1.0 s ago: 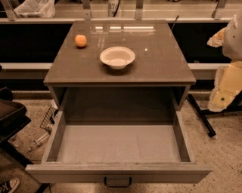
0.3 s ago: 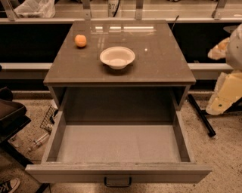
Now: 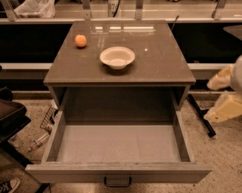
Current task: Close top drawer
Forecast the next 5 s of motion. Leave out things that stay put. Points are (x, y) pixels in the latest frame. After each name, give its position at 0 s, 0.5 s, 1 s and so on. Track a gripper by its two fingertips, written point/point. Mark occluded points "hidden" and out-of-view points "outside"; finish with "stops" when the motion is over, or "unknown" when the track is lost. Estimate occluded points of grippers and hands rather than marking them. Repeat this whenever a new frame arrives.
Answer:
gray drawer with black handle: (119, 140) (119, 140) (119, 140) (119, 140) (119, 140) (119, 139) (119, 138) (119, 129) (119, 121) (119, 109) (118, 101)
robot gripper with yellow fingers: (208, 86)/(205, 118) (206, 125)/(204, 135) (204, 159)/(203, 167) (196, 169)/(196, 175) (189, 178)/(188, 183) (178, 178)/(178, 183) (168, 177)/(169, 184) (161, 163)/(161, 167) (152, 150)/(152, 152) (140, 136)/(140, 138) (130, 127)/(130, 129)

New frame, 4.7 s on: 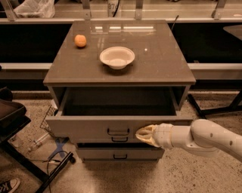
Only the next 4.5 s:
gray drawer with black handle: (119, 106) (118, 98) (118, 96) (118, 96) (118, 96) (118, 96) (118, 96) (118, 96) (118, 96) (119, 94)
robot gripper with yellow fingers: (136, 133)/(136, 135) (127, 124)/(127, 126) (124, 121)/(124, 123) (124, 121)/(124, 123) (124, 121)/(124, 123) (124, 121)/(124, 123) (124, 121)/(124, 123) (124, 120)/(123, 123) (124, 120)/(123, 123) (127, 116)/(123, 139)

